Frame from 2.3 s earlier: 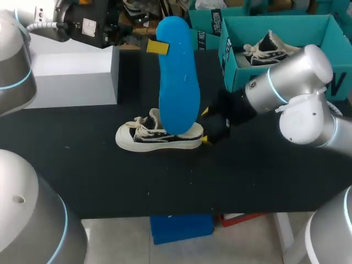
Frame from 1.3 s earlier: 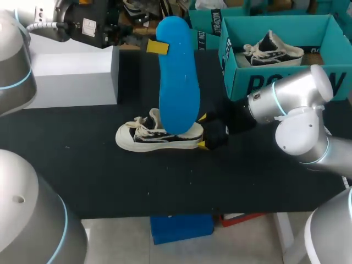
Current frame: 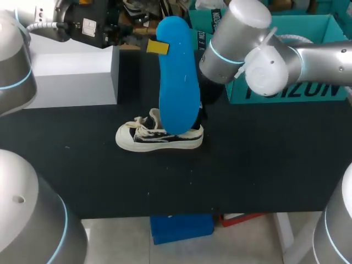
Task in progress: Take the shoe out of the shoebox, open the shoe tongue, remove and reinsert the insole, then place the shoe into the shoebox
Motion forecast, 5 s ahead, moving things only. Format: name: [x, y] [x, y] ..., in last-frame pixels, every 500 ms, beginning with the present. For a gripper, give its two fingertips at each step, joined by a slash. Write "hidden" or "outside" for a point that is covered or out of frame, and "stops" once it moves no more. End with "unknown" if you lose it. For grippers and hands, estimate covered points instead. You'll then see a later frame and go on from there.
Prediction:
black and white canvas shoe: [160, 134] [160, 134] [160, 134] [160, 134] [161, 124] [165, 117] [175, 112] [176, 114] [174, 122] [176, 125] [179, 127]
robot's right gripper: [187, 130]/[186, 110] [171, 129]/[169, 110] [163, 131]/[161, 113] [162, 125]/[161, 121] [160, 123]/[160, 122] [176, 102]/[176, 101] [183, 97]/[183, 96] [182, 104]/[183, 104] [182, 116]/[183, 116] [184, 122]/[185, 122] [186, 119]/[187, 120]

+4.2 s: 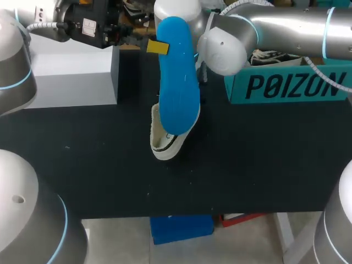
black and white canvas shoe: [174, 124] [177, 126] [180, 127] stops
blue and white insole: [178, 76] [178, 76] [178, 76] [178, 76] [178, 76] [178, 76] [178, 76] [178, 76] [177, 76] [171, 91] [166, 103]
robot's left gripper: [168, 48]/[168, 48] [168, 48]/[168, 48] [168, 48]/[168, 48] [168, 48]/[168, 48] [168, 48]/[168, 48] [168, 48]/[168, 48] [168, 48]/[168, 48] [168, 48]/[168, 48] [169, 57]/[168, 59] [163, 87]/[162, 90] [158, 106]/[157, 108]
robot's right gripper: [182, 120]/[183, 120] [185, 120]/[186, 120] [187, 122]/[188, 122] [181, 117]/[199, 119] [183, 102]/[209, 111] [186, 101]/[210, 110] [185, 103]/[211, 110] [187, 93]/[210, 105] [195, 82]/[211, 101] [201, 77]/[207, 99] [203, 77]/[205, 99]

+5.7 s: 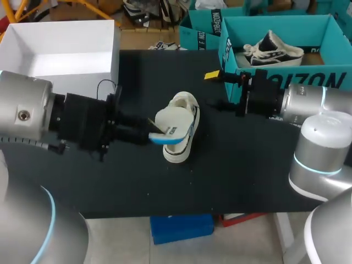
blue and white insole: [172, 125] [166, 144] [167, 144] [169, 145] [174, 145] [169, 129] [172, 117] [175, 114] stops
robot's left gripper: [163, 133]/[162, 136] [150, 165]/[150, 166] [155, 170]/[155, 171] [157, 170]/[158, 171] [165, 172]/[165, 173] [161, 152]/[161, 153] [165, 139]/[165, 140] [169, 135]/[169, 136] stops
robot's right gripper: [205, 78]/[205, 99] [205, 78]/[205, 99] [205, 78]/[205, 99] [205, 78]/[205, 99] [205, 78]/[205, 99] [205, 78]/[205, 99] [205, 78]/[205, 99] [205, 78]/[205, 99] [194, 82]/[196, 103] [180, 89]/[181, 108] [176, 92]/[179, 111]

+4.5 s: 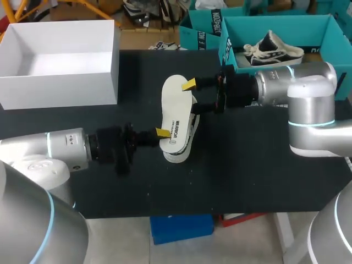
robot's left gripper: [169, 135]/[169, 136] [169, 135]/[169, 136] [169, 135]/[169, 136] [169, 135]/[169, 136] [165, 125]/[162, 133] [156, 110]/[141, 123] [163, 102]/[139, 108] [165, 100]/[134, 101] [174, 102]/[140, 105] [185, 110]/[150, 111] [185, 110]/[151, 109]
robot's right gripper: [180, 89]/[181, 108] [176, 92]/[179, 111] [173, 102]/[175, 115] [173, 109]/[174, 110] stops

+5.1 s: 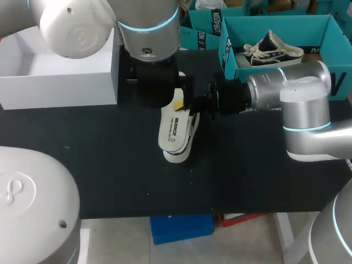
robot's left gripper: [185, 107]/[151, 106] [188, 86]/[155, 86] [190, 70]/[159, 71] [192, 65]/[162, 67] [192, 65]/[162, 66] [188, 75]/[157, 77] [183, 91]/[151, 92] [182, 109]/[149, 110] [183, 115]/[149, 118] [168, 105]/[138, 113] [152, 101]/[131, 118]

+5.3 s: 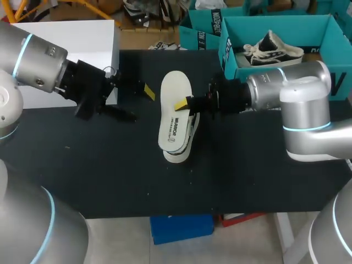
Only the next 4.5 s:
blue and white insole: [175, 111] [175, 111] [175, 111] [175, 111] [175, 111] [175, 111] [175, 111] [175, 111] [167, 120] [155, 143]
robot's left gripper: [153, 99]/[139, 119] [151, 101]/[140, 121] [145, 99]/[141, 121] [154, 102]/[153, 123] [161, 103]/[163, 120] [167, 98]/[168, 111] [173, 100]/[173, 107] [175, 102]/[175, 104] [167, 112]/[167, 113] [153, 139]/[152, 140]
robot's right gripper: [173, 109]/[173, 110] [173, 109]/[173, 110] [173, 109]/[173, 110] [173, 109]/[173, 110] [173, 109]/[173, 110] [173, 109]/[173, 110] [173, 109]/[173, 110] [174, 108]/[174, 111] [179, 100]/[185, 118] [193, 105]/[202, 127]

